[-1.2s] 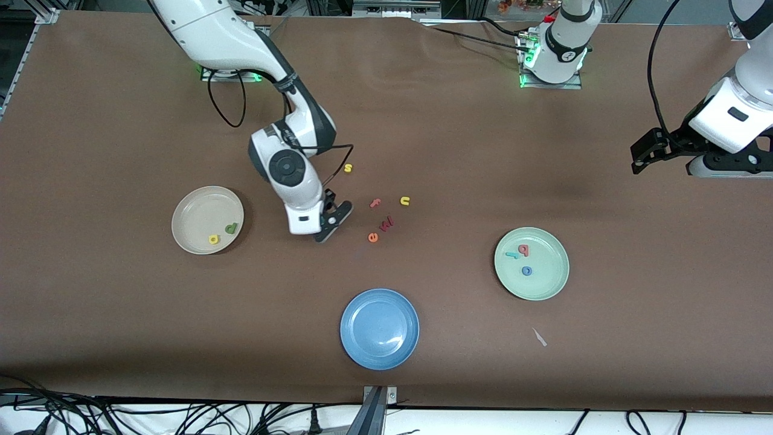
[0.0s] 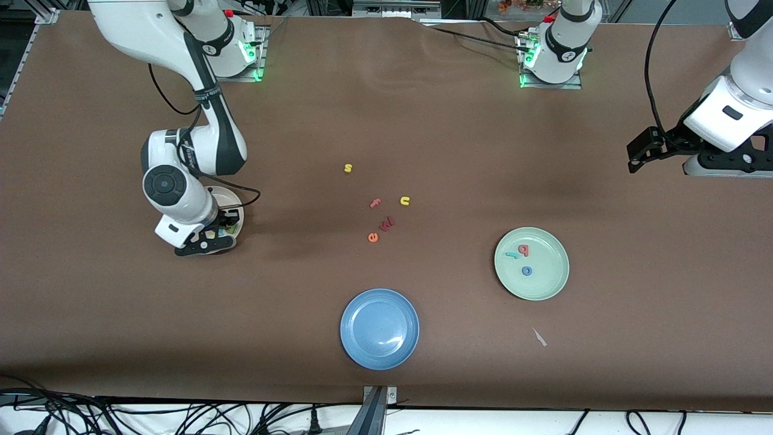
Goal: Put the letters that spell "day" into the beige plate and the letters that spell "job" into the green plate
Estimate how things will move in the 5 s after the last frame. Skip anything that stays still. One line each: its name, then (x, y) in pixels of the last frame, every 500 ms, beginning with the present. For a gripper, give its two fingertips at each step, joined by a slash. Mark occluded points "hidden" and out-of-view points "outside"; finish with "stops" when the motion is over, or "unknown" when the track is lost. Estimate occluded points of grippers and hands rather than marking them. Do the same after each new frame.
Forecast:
robot's right gripper: (215, 228)/(224, 226) (208, 222)/(238, 218) (217, 206)/(252, 206) (201, 187)/(239, 188) (142, 162)/(185, 159) (102, 141)/(147, 134) (88, 140)/(134, 134) (84, 152)/(130, 145) stops

